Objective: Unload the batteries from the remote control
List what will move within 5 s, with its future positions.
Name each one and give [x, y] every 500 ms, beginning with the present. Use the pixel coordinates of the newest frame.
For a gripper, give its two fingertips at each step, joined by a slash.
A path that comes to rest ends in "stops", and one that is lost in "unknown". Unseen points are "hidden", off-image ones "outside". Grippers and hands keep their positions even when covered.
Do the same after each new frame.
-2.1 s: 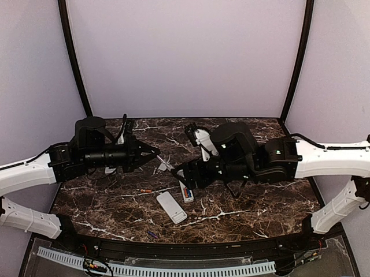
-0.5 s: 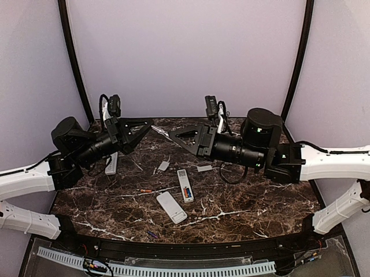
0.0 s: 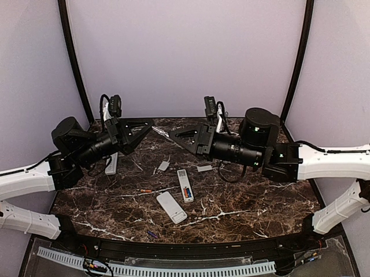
clear-handled screwdriver: [168, 136] [173, 139] [175, 141] [173, 139] [173, 138] [174, 137] [175, 138] [187, 151] [204, 169] [219, 185] [229, 180]
robot's left gripper: [153, 123]/[153, 122] [157, 126]/[157, 125] [159, 127]/[159, 126] [158, 124]/[158, 123] [158, 123]/[158, 123] [159, 122]/[159, 121] [159, 125]/[158, 122] [156, 141]/[163, 131] [169, 172]/[181, 167] [176, 172]/[188, 168] [175, 163]/[188, 161]
robot's right gripper: [170, 135]/[173, 137] [176, 136]/[178, 137] [178, 134]/[185, 139] [174, 136]/[178, 141] [174, 136]/[177, 140] [174, 138]/[176, 140] [176, 138]/[177, 139] [198, 146]/[200, 147] [211, 169]/[213, 169] [216, 188]/[218, 188] [226, 180]/[228, 180]

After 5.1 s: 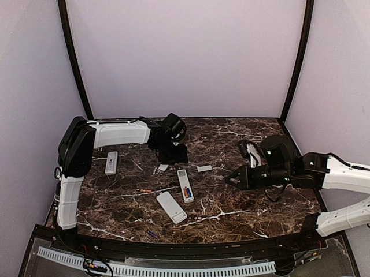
clear-handled screwdriver: [230, 179] [230, 184] [229, 183] [229, 182] [231, 178] [231, 174] [229, 171] [228, 170] [231, 174] [236, 182] [241, 191]
white remote with exposed batteries: [185, 186] [185, 186] [185, 185] [186, 184] [186, 184] [186, 185] [186, 185] [186, 184] [189, 188] [194, 197] [199, 204]
robot's left gripper: [175, 163]/[188, 162] [172, 165]/[186, 167] [172, 169]/[187, 173] [163, 179]/[176, 183] [167, 174]/[183, 177] [176, 178]/[190, 184] [177, 182]/[190, 190] [176, 185]/[186, 192] [178, 188]/[184, 194] [185, 198]/[189, 205] [187, 205]/[190, 212]
robot's right gripper: [226, 180]/[228, 180] [227, 185]/[229, 185] [225, 186]/[227, 186] [226, 182]/[228, 183] [227, 179]/[229, 179] [229, 175]/[231, 175] [226, 171]/[228, 172] [226, 171]/[228, 171] [229, 171]/[230, 171] [241, 179]/[243, 180] [240, 187]/[242, 188]

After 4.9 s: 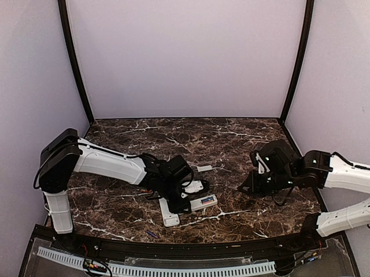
clear-handled screwdriver: [241, 189] [235, 197] [231, 201] [230, 203] [229, 204] [229, 204] [228, 204] [229, 205] [223, 201] [232, 202] [232, 204]
robot's right gripper: [240, 189]/[242, 189] [233, 198]/[235, 198] [230, 203]/[232, 203] [230, 204]/[232, 204] [229, 205]/[231, 205] [229, 206]/[231, 206] [228, 206]/[230, 206] [228, 206]/[230, 207] [220, 203]/[222, 204] [231, 203]/[233, 204] [231, 206]/[233, 207]

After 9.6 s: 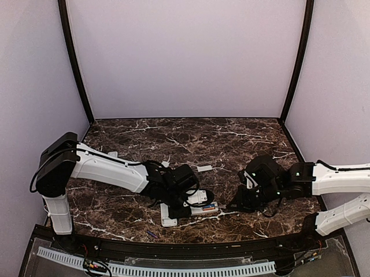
clear-handled screwdriver: [229, 207] [229, 207] [233, 206] [237, 204] [234, 194] [232, 196] [229, 198] [227, 199] [226, 203] [226, 207] [225, 211]
robot's left gripper: [188, 208]/[189, 217] [188, 208]/[189, 217] [188, 208]/[189, 217] [189, 205]/[191, 218] [186, 200]/[195, 214] [187, 213]/[201, 217] [181, 218]/[195, 219] [184, 218]/[197, 219] [184, 204]/[197, 206] [188, 202]/[201, 204] [188, 202]/[198, 204]
robot's right gripper: [227, 208]/[229, 208] [228, 208]/[230, 209] [217, 205]/[219, 206] [236, 204]/[238, 204] [229, 191]/[231, 191] [223, 196]/[225, 196] [222, 195]/[223, 195] [224, 202]/[226, 202] [227, 199]/[229, 199] [227, 208]/[229, 208] [224, 213]/[226, 212]

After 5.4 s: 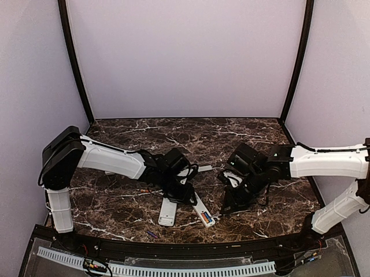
clear-handled screwdriver: [223, 212] [224, 213] [219, 215] [227, 207] [237, 199] [230, 198] [225, 192] [228, 195] [220, 198] [212, 196] [223, 194]
robot's left gripper: [189, 203]/[196, 204] [191, 205]/[196, 206] [191, 206]/[195, 207] [191, 206]/[195, 206] [189, 200]/[197, 202] [189, 198]/[198, 199] [183, 187]/[193, 188] [177, 178]/[189, 179] [174, 172]/[186, 173] [170, 175]/[182, 176] [182, 184]/[192, 187]
robot's right gripper: [222, 213]/[224, 213] [222, 216]/[224, 216] [218, 217]/[220, 217] [218, 211]/[220, 211] [239, 201]/[240, 202] [228, 199]/[230, 200] [212, 194]/[214, 194] [235, 200]/[237, 200] [220, 199]/[222, 199] [199, 197]/[201, 197] [227, 195]/[229, 195]

